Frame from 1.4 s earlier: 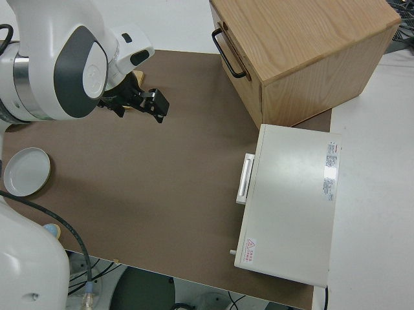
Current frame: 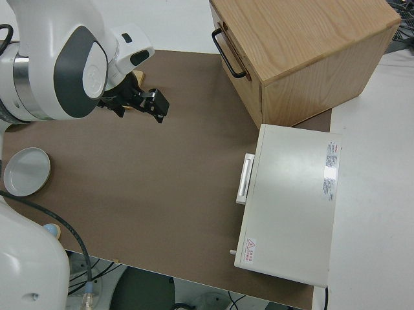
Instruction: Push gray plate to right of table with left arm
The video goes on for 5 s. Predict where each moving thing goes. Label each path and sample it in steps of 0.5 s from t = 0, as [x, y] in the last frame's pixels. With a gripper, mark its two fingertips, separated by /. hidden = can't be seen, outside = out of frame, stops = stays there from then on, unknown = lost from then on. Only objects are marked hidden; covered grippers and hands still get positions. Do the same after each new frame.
gray plate: [27, 172] [27, 172] [27, 172] [27, 172] [27, 171] [28, 170] [42, 171] [62, 173] [78, 177] [93, 180] [106, 183]
left gripper: outside [4, 154]/[0, 173] [6, 160]/[2, 173] [8, 165]/[5, 172] [9, 169]/[6, 172] [9, 169]/[6, 171] [21, 172]/[19, 173] [41, 175]/[39, 177] [56, 179]/[54, 181] [71, 184]/[69, 186] [83, 187]/[81, 189]

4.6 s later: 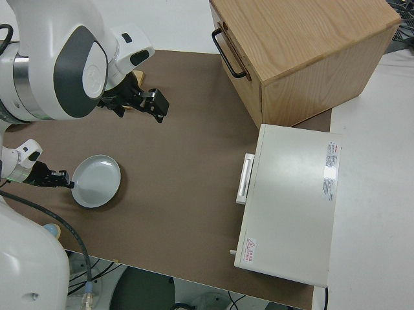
gray plate: [96, 181] [108, 184] [119, 186] [125, 186] [130, 187] [134, 188] stops
left gripper: [74, 185]/[72, 187] [85, 188]/[83, 190] [96, 190]/[94, 192] [103, 190]/[98, 193] [109, 189]/[100, 194] [115, 188]/[101, 195] [114, 183]/[96, 192] [100, 174]/[80, 183] [68, 153]/[46, 162] [43, 138]/[21, 146] outside

